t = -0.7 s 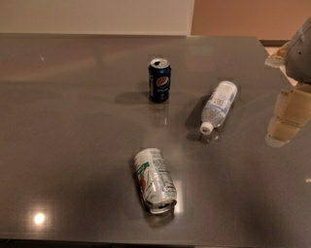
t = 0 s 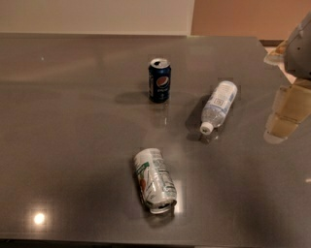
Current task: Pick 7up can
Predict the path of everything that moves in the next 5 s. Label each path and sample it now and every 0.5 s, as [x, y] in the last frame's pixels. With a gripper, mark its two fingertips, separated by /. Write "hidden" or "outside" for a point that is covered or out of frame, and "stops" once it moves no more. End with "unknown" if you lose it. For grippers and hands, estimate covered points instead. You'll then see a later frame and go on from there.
robot gripper: [271, 141]/[266, 60] [236, 143]/[240, 67] [201, 145]/[214, 74] [176, 151]/[205, 85] [151, 158]/[196, 96] [132, 168]/[188, 109] [123, 185]/[182, 126] [120, 198]/[177, 142] [130, 199]/[171, 157] [138, 199]/[166, 169] [139, 192]/[162, 164]

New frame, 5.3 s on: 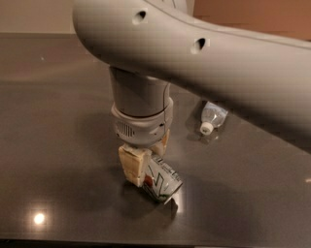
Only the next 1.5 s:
white 7up can: [152, 173] [150, 149] [149, 124] [144, 110]
robot gripper: [138, 186]/[160, 158] [137, 161]/[157, 135] [136, 136]/[155, 110] [130, 123]/[151, 97]

